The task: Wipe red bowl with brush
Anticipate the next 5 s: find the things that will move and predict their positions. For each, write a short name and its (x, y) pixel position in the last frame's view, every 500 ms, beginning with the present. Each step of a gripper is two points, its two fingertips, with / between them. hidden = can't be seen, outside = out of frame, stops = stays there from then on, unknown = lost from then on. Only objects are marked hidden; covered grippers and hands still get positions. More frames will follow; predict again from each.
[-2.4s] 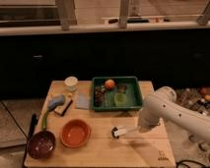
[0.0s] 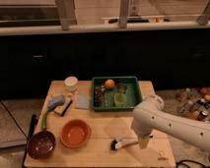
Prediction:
white dish brush with black bristles: (129, 142) (129, 141) (129, 140) (129, 139) (129, 139) (128, 140) (127, 142) (124, 143) (116, 142) (106, 139) (95, 135)
robot's right gripper: (143, 148)/(132, 128) (144, 153)/(132, 130) (143, 156)/(132, 132) (144, 156)/(134, 132) (143, 155)/(133, 132) (138, 151)/(131, 137) (134, 144)/(133, 142) (131, 142)/(130, 141) (123, 140)/(122, 138) (114, 137)/(113, 136) (100, 135)/(99, 133)

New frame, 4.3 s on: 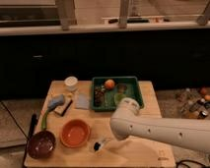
white dish brush with black bristles: (111, 141) (99, 137) (88, 133) (81, 130) (81, 129) (81, 127) (78, 128) (77, 129) (81, 124) (78, 126) (75, 127)
robot's right gripper: (117, 138)/(116, 136) (105, 136)/(105, 134) (88, 133)/(88, 132) (86, 127)/(85, 126) (88, 125)/(87, 124) (87, 126)/(86, 125) (82, 125)/(81, 124) (80, 127)/(79, 127) (87, 121)/(86, 121) (81, 120)/(80, 120) (80, 125)/(79, 125)

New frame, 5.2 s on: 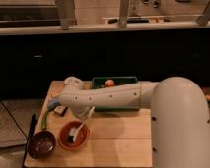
white dish brush with black bristles: (79, 126) (81, 122) (74, 126) (84, 126) (82, 122) (78, 126) (85, 125) (83, 125) (79, 126) (86, 123) (82, 124)
red bowl: (74, 136) (74, 135) (74, 136) (74, 135) (75, 134) (76, 134) (76, 134) (76, 134) (76, 135) (77, 132) (77, 133)
robot's right gripper: (85, 124)/(84, 123) (87, 119)/(86, 118) (79, 123)/(78, 122) (89, 123)/(88, 122) (89, 118)/(88, 117) (82, 123)/(81, 122) (90, 122)/(89, 121) (89, 120)/(88, 119) (82, 123)/(81, 122) (92, 120)/(91, 119) (88, 120)/(87, 119)

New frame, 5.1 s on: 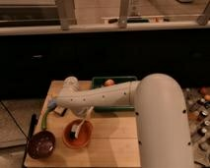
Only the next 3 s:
white dish brush with black bristles: (80, 124) (79, 124) (79, 124) (80, 125) (78, 125) (76, 125) (74, 125)
robot's right gripper: (86, 120)/(85, 120) (85, 120)/(84, 120) (93, 118)/(92, 117) (85, 121)/(84, 121) (90, 121)/(89, 120) (89, 119)/(88, 118) (78, 122)/(76, 122)

